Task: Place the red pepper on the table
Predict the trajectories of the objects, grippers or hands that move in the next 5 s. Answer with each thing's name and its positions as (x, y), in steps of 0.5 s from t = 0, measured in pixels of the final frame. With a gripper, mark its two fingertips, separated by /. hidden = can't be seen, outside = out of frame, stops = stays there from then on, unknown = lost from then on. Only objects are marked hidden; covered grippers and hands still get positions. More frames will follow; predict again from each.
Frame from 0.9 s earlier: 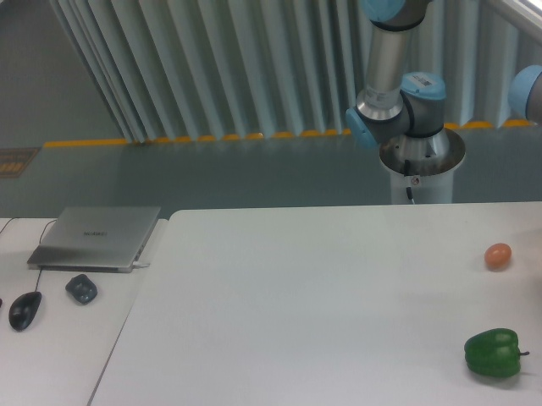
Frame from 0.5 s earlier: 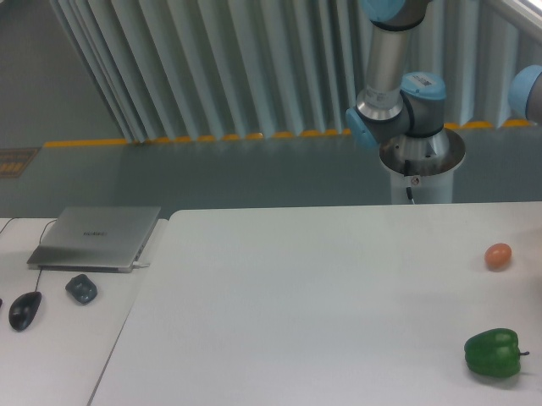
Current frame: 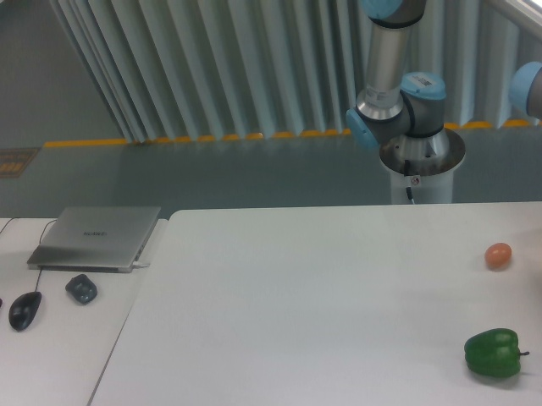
gripper: outside outside outside outside outside outside outside outside outside outside (526, 295)/(507, 280)

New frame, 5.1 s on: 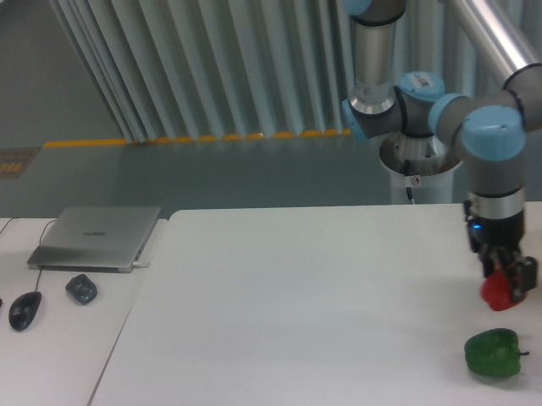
red bell pepper: (500, 289) (444, 308) (428, 323) (426, 329) (422, 334) stops
gripper: (518, 297)/(499, 281) (456, 313)/(439, 298) (440, 329)/(424, 313) (440, 337)/(422, 318) (438, 342)/(417, 320) (441, 341)/(413, 312) (447, 318)/(417, 292) (505, 296)/(473, 266) outside/(521, 253) outside/(526, 250) outside/(535, 245)

